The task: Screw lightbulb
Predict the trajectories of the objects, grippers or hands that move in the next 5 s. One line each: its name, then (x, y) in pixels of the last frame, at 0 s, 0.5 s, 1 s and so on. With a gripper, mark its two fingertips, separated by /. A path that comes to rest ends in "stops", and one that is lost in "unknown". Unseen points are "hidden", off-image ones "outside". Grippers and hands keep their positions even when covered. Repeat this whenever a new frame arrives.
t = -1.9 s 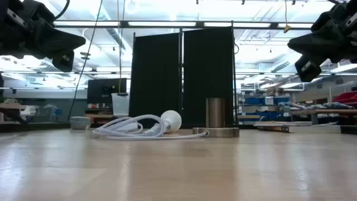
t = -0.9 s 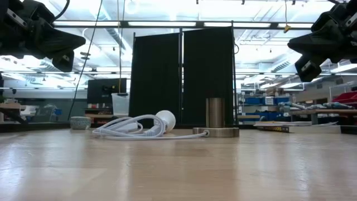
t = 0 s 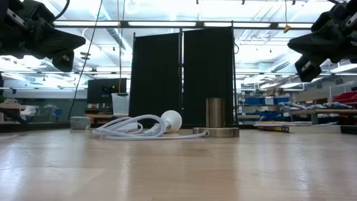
robot's left gripper: (84, 47)/(84, 47) (84, 47)/(84, 47) (84, 47)/(84, 47) (84, 47)/(84, 47) (85, 28)/(85, 28) (85, 26)/(85, 26) (91, 36)/(91, 36) (95, 27)/(93, 21) (102, 43)/(104, 39) (108, 55)/(109, 51) (122, 59)/(125, 56)
robot's right gripper: (290, 43)/(288, 45) (290, 43)/(288, 45) (290, 43)/(288, 45) (290, 43)/(288, 45) (290, 43)/(288, 45) (285, 42)/(284, 44) (286, 35)/(284, 38) (270, 2)/(269, 5) outside/(227, 1) (199, 11)/(198, 18) (191, 43)/(189, 48)

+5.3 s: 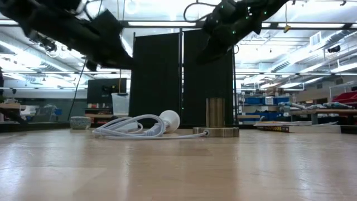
white light bulb: (169, 122) (170, 122) (170, 122) (176, 122) (187, 122) (187, 122) (182, 122) (183, 122) (187, 122) (191, 122) (192, 122)
robot's left gripper: (135, 74)/(139, 72) (144, 105)/(148, 104) (150, 122)/(155, 121) (164, 127)/(169, 126) (174, 124)/(178, 124) (170, 114)/(172, 114) (167, 119)/(175, 118) (171, 127)/(179, 127) (172, 127)/(179, 129) (176, 127)/(183, 129) (183, 121)/(190, 123)
robot's right gripper: (196, 62)/(194, 65) (205, 73)/(201, 76) (212, 89)/(208, 91) (210, 104)/(205, 105) (211, 102)/(206, 104) (210, 100)/(205, 102) (206, 98)/(201, 99) (204, 96)/(200, 98) (203, 96)/(198, 98) (202, 95)/(198, 98) (210, 97)/(206, 99)

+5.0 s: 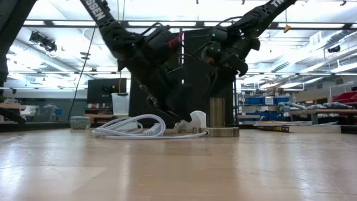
white light bulb: (192, 122) (192, 122) (194, 122) (197, 122) (197, 115) (198, 95) (205, 51) (208, 30) (209, 16) (210, 14) (210, 13)
robot's left gripper: (183, 121)/(190, 123) (181, 124)/(187, 126) (185, 123)/(190, 126) (188, 131)/(193, 134) (187, 132)/(190, 134) (188, 104)/(192, 105) (197, 64)/(197, 60) (202, 44)/(200, 36) (202, 39)/(199, 28) (202, 36)/(199, 26) (203, 36)/(200, 25)
robot's right gripper: (210, 97)/(206, 99) (211, 106)/(207, 107) (210, 110)/(208, 111) (211, 111)/(207, 112) (212, 110)/(208, 112) (214, 67)/(211, 70) (230, 28)/(219, 28) (228, 14)/(212, 9) (214, 28)/(196, 18) (206, 26)/(191, 19) (203, 26)/(191, 20)

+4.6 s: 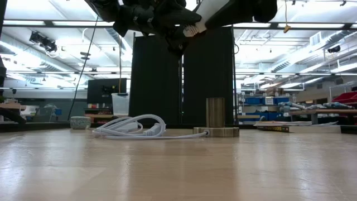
white light bulb: (210, 13) (210, 12) (212, 15) (217, 29) (220, 42) (222, 54) (221, 67) (221, 75) (224, 82) (221, 81) (218, 81)
robot's left gripper: (202, 36)/(199, 25) (203, 36)/(200, 26) (206, 42)/(202, 26) (194, 50)/(190, 35) (182, 84)/(184, 79) (197, 103)/(203, 100) (207, 118)/(217, 119) (216, 123)/(225, 123) stops
robot's right gripper: (205, 27)/(191, 20) (203, 25)/(191, 20) (203, 28)/(192, 22) (208, 37)/(197, 31) (214, 54)/(206, 53) (215, 55)/(207, 57) (214, 79)/(206, 79) (216, 84)/(208, 85) (219, 93)/(210, 93) (217, 96)/(205, 95) (219, 90)/(207, 89)

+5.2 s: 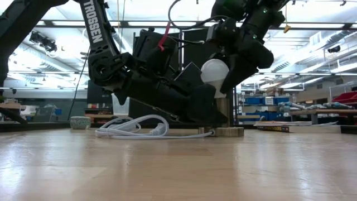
white light bulb: (216, 80) (216, 80) (216, 80) (216, 80) (216, 80) (216, 80) (219, 80) (222, 79) (223, 79) (222, 79) (218, 80)
robot's right gripper: (222, 92)/(210, 91) (218, 90)/(209, 87) (210, 84)/(203, 83) (212, 70)/(206, 69) (213, 85)/(205, 82) (213, 91)/(202, 88) (216, 91)/(207, 89) (221, 85)/(213, 86) (225, 91)/(215, 92) (217, 92)/(211, 93) (205, 92)/(210, 93)

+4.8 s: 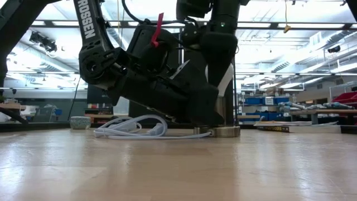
white light bulb: (219, 80) (216, 80) (218, 80) (219, 79) (221, 78) (224, 76) stops
metal lamp base with white cord: (217, 119) (216, 118) (217, 119) (219, 119) (223, 119) (230, 118) (231, 118) (231, 118) (231, 118) (230, 118) (226, 118)
robot's left gripper: (212, 122)/(222, 123) (212, 122)/(223, 123) (213, 124)/(223, 124) (215, 125)/(225, 125) (218, 126)/(228, 127) (226, 128)/(234, 129) (227, 129)/(234, 130) (227, 129)/(233, 130) (227, 129)/(233, 130) (225, 129)/(232, 129) (221, 128)/(229, 128)
robot's right gripper: (211, 93)/(212, 93) (203, 92)/(209, 94) (208, 91)/(205, 93) (220, 86)/(205, 88) (232, 85)/(203, 85) (239, 86)/(205, 84) (245, 83)/(209, 84) (238, 84)/(206, 85) (236, 90)/(212, 91) (234, 90)/(216, 92) (228, 91)/(219, 94)

